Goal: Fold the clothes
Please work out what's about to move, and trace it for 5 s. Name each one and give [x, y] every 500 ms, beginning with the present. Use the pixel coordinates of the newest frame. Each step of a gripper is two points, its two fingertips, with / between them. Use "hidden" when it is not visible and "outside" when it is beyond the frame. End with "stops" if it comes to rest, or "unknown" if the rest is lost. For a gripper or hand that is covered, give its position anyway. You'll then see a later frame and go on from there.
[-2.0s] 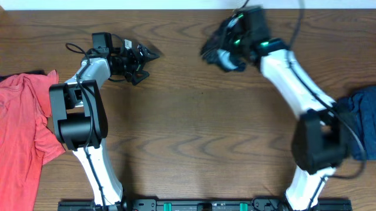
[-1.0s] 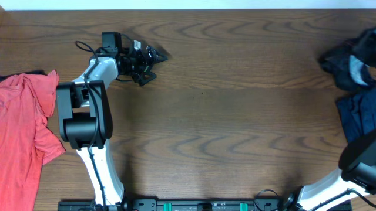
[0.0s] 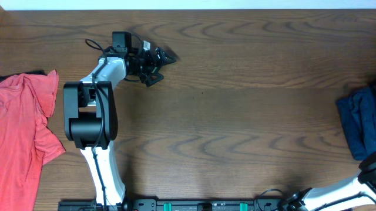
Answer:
black garment with light blue patch: [374, 88] [367, 78] [360, 68] [362, 73] [366, 83] [370, 91] [371, 99] [372, 105] stops
robot's left gripper: [163, 77]/[176, 61] [164, 77]/[176, 62] [169, 78]/[182, 63] [170, 78]/[183, 63] [170, 78]/[183, 63] [170, 79]/[183, 63] [170, 79]/[183, 63] [170, 79]/[183, 63] [173, 79]/[186, 64] [177, 81]/[188, 68] [179, 82]/[190, 68]
robot's right gripper: outside outside [369, 52]/[370, 52] outside outside outside outside outside outside outside outside

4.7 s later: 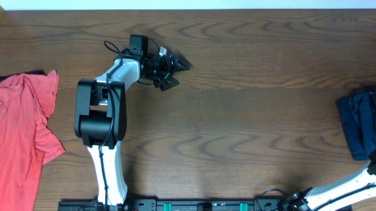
robot's left gripper: [179, 82]/[190, 69] [180, 82]/[190, 68] [179, 79]/[190, 66] [173, 51]/[188, 39] [127, 53]/[158, 52] [78, 105]/[116, 98] [59, 109]/[99, 97] [58, 108]/[100, 98] [58, 108]/[100, 98] [58, 108]/[100, 98] [58, 116]/[101, 106]
robot's right gripper: outside outside outside outside [365, 64]/[375, 68] [284, 71]/[294, 60] [241, 115]/[254, 76] [246, 99]/[268, 66] [280, 76]/[321, 61] stops

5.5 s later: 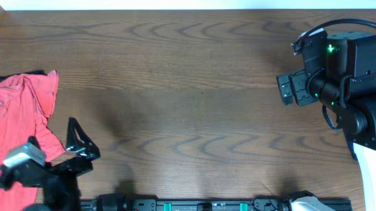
robot's left gripper: [37, 132]/[76, 116] [75, 123]/[106, 113] [90, 123]/[118, 115] [92, 123]/[121, 116] stops
robot's right gripper: [279, 77]/[320, 63] [280, 78]/[320, 64] [280, 78]/[320, 64] [280, 78]/[320, 64] [280, 78]/[320, 64] [280, 78]/[320, 64] [282, 56]/[327, 42] [265, 109]/[302, 98] [254, 126]/[286, 112] [249, 129]/[279, 115] [249, 129]/[279, 115]

